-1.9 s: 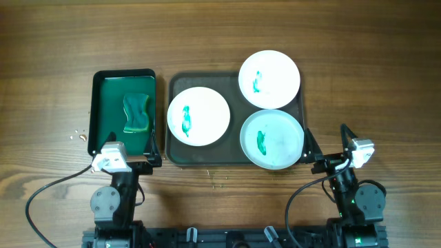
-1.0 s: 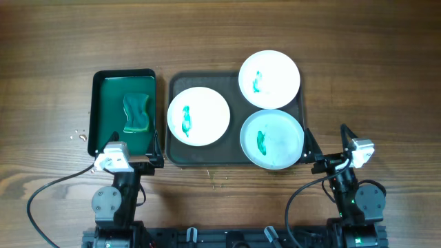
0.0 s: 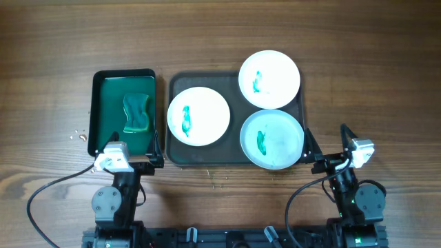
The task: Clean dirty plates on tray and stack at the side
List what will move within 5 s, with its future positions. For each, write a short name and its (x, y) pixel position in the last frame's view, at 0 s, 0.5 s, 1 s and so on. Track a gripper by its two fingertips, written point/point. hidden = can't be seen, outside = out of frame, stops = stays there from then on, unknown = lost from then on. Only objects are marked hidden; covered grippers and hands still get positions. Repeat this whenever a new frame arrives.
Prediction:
robot's left gripper: (118, 132)/(153, 131) (118, 132)/(153, 131) (118, 132)/(153, 131) (118, 131)/(153, 130) (112, 128)/(150, 126) (104, 124)/(144, 118) (131, 106)/(166, 100) (115, 116)/(148, 102) (116, 118)/(148, 104) (118, 113)/(142, 103) (134, 115)/(140, 113)
robot's right gripper: (307, 129)/(341, 125) (307, 129)/(341, 125) (307, 129)/(341, 125) (303, 131)/(336, 125) (298, 136)/(329, 126) (289, 117)/(319, 115) (262, 82)/(284, 84) (215, 108)/(228, 107) (227, 114)/(229, 114) stops

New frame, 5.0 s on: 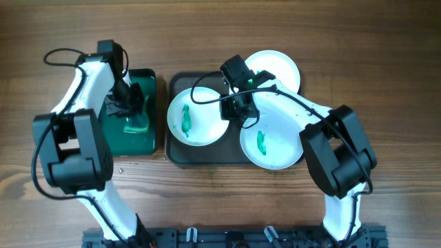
green sponge: (136, 113) (137, 114) (153, 116) (170, 119) (188, 121) (186, 123) (199, 120) (191, 124) (194, 116) (191, 116) (186, 119)
robot's left gripper: (134, 115)/(140, 113) (138, 115)/(138, 115) (177, 103)/(177, 103) (189, 118)/(189, 118) (182, 122)/(203, 116) (177, 116)/(192, 113) (192, 119)/(192, 119) (184, 124)/(184, 124) (199, 114)/(199, 113) (193, 127)/(193, 127) (188, 116)/(188, 116)

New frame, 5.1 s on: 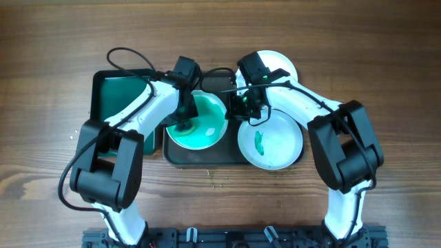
green sponge: (185, 119) (192, 108) (145, 95) (145, 95) (145, 95) (145, 95) (145, 95) (145, 95) (148, 96) (164, 102) (180, 107)
white plate with green smear: (196, 120) (197, 121) (199, 122) (205, 109) (219, 104) (214, 95) (210, 102) (207, 114) (204, 122) (204, 117) (204, 111)
robot's left gripper: (179, 119)/(179, 119) (193, 111)/(193, 111) (142, 94)/(142, 94) (142, 94)/(142, 94) (142, 94)/(142, 94) (142, 94)/(142, 94) (142, 94)/(142, 94) (142, 95)/(142, 95) (142, 94)/(142, 94) (142, 94)/(142, 94) (154, 99)/(155, 99)
robot's right gripper: (227, 117)/(227, 117) (228, 120)/(228, 120) (226, 116)/(228, 116) (233, 106)/(234, 106) (255, 99)/(255, 99) (250, 96)/(251, 96) (240, 87)/(240, 87) (240, 92)/(240, 92) (229, 119)/(238, 119) (223, 113)/(234, 108) (230, 112)/(230, 112)

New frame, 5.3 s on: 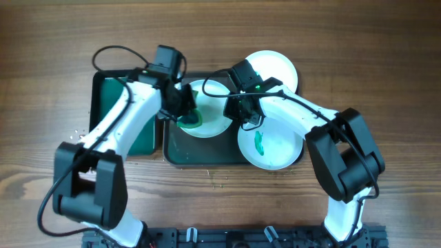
green sponge: (189, 110) (206, 109) (202, 107) (203, 114) (202, 114) (185, 107) (166, 105) (157, 104) stops
white plate with green smear: (204, 108) (204, 108) (203, 107) (203, 110) (203, 111) (202, 114) (206, 114) (209, 90) (220, 78) (230, 99) (289, 109)
robot's left gripper: (187, 109)/(187, 109) (193, 107)/(193, 107) (196, 106)/(196, 106) (179, 110)/(179, 110) (208, 112)/(208, 112) (182, 112)/(182, 112) (153, 101)/(153, 101) stops
robot's right gripper: (233, 116)/(234, 116) (233, 116)/(234, 116) (233, 115)/(233, 115) (232, 115)/(232, 115) (234, 115)/(234, 115) (233, 115)/(233, 115) (237, 111)/(237, 111) (237, 90)/(237, 90) (239, 81)/(240, 81) (262, 90)/(263, 90) (377, 101)/(377, 101)

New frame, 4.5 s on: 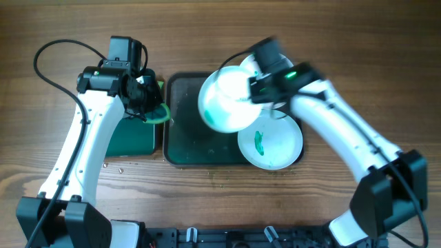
green sponge: (157, 104) (157, 103) (158, 103) (158, 103) (158, 103) (158, 103) (163, 103) (169, 103) (185, 112) (200, 125) (209, 136)
white plate with green smear: (230, 99) (289, 109) (335, 117) stops
pale blue plate with green smear: (270, 139) (270, 139) (270, 139) (270, 139) (267, 141) (265, 143) (243, 136) (221, 129) (214, 129) stops
robot's left gripper: (153, 103)/(153, 103) (153, 102)/(153, 102) (153, 102)/(153, 102) (153, 101)/(153, 101) (153, 101)/(153, 101) (153, 101)/(153, 101) (153, 101)/(153, 101) (162, 101)/(162, 101) (181, 109)/(181, 109) (204, 126)/(204, 126) (216, 136)/(216, 136)
robot's right gripper: (262, 90)/(263, 90) (377, 101)/(377, 101) (354, 134)/(360, 141) (320, 133)/(328, 139) (295, 140)/(304, 142) (293, 147)/(293, 147) (250, 135)/(251, 135) (241, 134)/(251, 136) (242, 128)/(243, 128) stops

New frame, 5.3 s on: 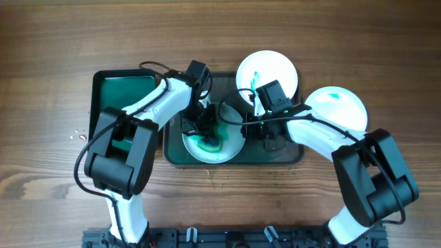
green sponge: (212, 137) (199, 136) (217, 138) (205, 126) (209, 130) (212, 129) (211, 134) (205, 126) (216, 123) (202, 124) (196, 107)
robot's left gripper: (211, 135)/(211, 135) (191, 134)/(191, 134) (227, 140)/(227, 140) (193, 123)/(193, 123) (214, 129)/(214, 129) (183, 128)/(183, 128) (223, 131)/(223, 131) (194, 131)/(194, 131) (223, 126)/(223, 126) (184, 131)/(184, 131) (180, 98)/(180, 98)
robot's right gripper: (243, 130)/(243, 130) (242, 131)/(242, 131) (244, 131)/(244, 131) (243, 130)/(243, 130) (242, 131)/(243, 131) (240, 132)/(240, 132) (241, 132)/(241, 132) (241, 132)/(241, 132) (241, 132)/(241, 132) (241, 134)/(241, 134) (254, 137)/(254, 137)

